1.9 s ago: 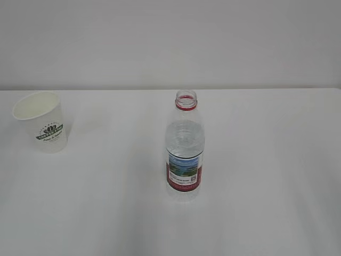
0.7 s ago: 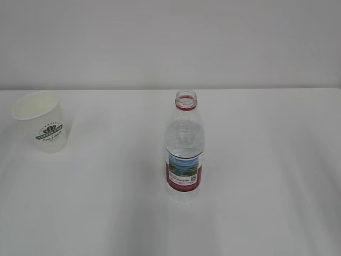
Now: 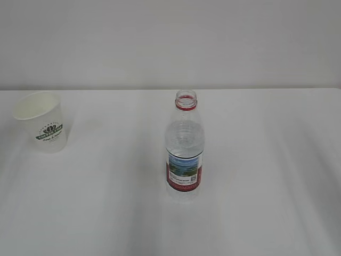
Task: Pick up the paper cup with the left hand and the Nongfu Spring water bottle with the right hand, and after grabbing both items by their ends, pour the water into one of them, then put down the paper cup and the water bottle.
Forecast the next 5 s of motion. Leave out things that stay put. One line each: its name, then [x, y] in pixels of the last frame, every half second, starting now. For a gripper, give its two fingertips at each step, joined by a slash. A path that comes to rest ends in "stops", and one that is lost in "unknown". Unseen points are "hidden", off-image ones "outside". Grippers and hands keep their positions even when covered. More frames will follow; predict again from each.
robot's left gripper: outside outside outside/[0, 59] outside/[13, 76] outside/[12, 107] outside/[10, 134] outside/[11, 159] outside/[25, 159] [1, 178]/[28, 180] [8, 179]/[35, 184] [11, 180]/[37, 185]
robot's right gripper: outside outside [339, 34]/outside [316, 70]/outside [305, 78]/[337, 73] [304, 111]/[335, 107] [305, 143]/[336, 139] [311, 171]/outside [304, 161]/[334, 154] [271, 187]/[296, 174] [251, 187]/[272, 165]

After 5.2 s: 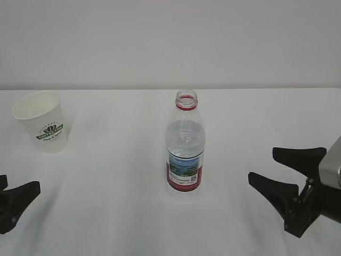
robot's right gripper: [250, 179]/[270, 157] [246, 175]/[266, 152] [237, 167]/[260, 141] [227, 170]/[247, 145] [217, 169]/[235, 143] [210, 175]/[225, 149] [188, 179]/[201, 152] [175, 169]/[189, 143] [169, 173]/[183, 148] [162, 167]/[174, 146] [162, 166]/[174, 146]

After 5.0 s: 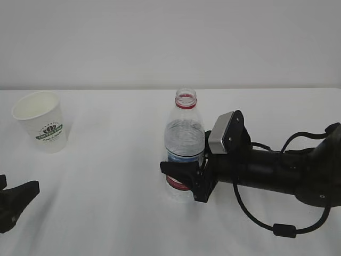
clear water bottle with red label: [184, 146] [188, 139] [194, 122] [218, 111] [264, 108] [307, 116] [318, 132] [319, 133] [318, 132] [316, 127] [314, 128]
robot's left gripper: [10, 180]/[36, 185] [10, 180]/[36, 185] [10, 180]/[36, 185] [10, 180]/[36, 185] [10, 180]/[36, 185] [10, 180]/[37, 185] [10, 179]/[37, 186] outside/[29, 163] [8, 160]/[36, 164] outside/[19, 137] [5, 135]/[26, 139]
robot's right gripper: [162, 166]/[174, 146] [164, 159]/[176, 140] [169, 142]/[183, 125] [189, 124]/[205, 109] [231, 119]/[251, 107] [273, 132]/[299, 124] [284, 145]/[311, 137] [284, 145]/[311, 137] [283, 145]/[311, 137] [281, 140]/[309, 131] [279, 140]/[306, 131]

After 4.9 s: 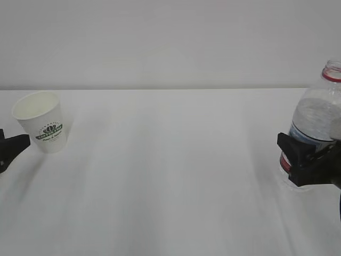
white paper cup with green logo: [42, 122] [42, 122] [42, 122] [42, 122] [42, 122] [42, 122] [43, 119] [43, 117] [48, 115] [53, 117] [54, 120]
robot's left gripper: [6, 133]/[27, 138] [4, 134]/[25, 140] [4, 134]/[26, 142] [8, 139]/[32, 145] [23, 135]/[46, 142] [30, 128]/[52, 136] [38, 129]/[60, 136] [38, 126]/[60, 132] [43, 120]/[65, 126] [48, 121]/[66, 128] [53, 124]/[70, 131]

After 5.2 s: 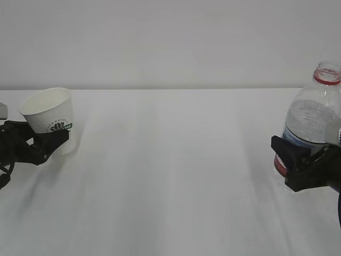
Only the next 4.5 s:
white paper cup with green logo: [51, 120] [50, 127] [53, 133] [56, 139] [85, 160] [112, 178] [124, 188] [135, 198] [137, 204] [137, 207]
clear water bottle with red label: [308, 130] [303, 132] [298, 135] [293, 137] [291, 138] [290, 138] [288, 138] [285, 137] [279, 133] [250, 115]
robot's left gripper: [49, 125]/[67, 133] [40, 127]/[59, 136] [35, 132]/[54, 143] [54, 142]/[69, 158] [88, 159]/[100, 182] [117, 180]/[124, 212] [132, 191]/[138, 230] [139, 196]/[145, 237] [140, 200]/[145, 243] [140, 202]/[145, 245]
robot's right gripper: [273, 143]/[299, 133] [269, 145]/[294, 134] [263, 149]/[287, 136] [257, 153]/[280, 139] [255, 155]/[278, 140] [255, 155]/[277, 141] [255, 155]/[277, 141] [251, 155]/[273, 140] [243, 151]/[263, 134] [217, 138]/[236, 118]

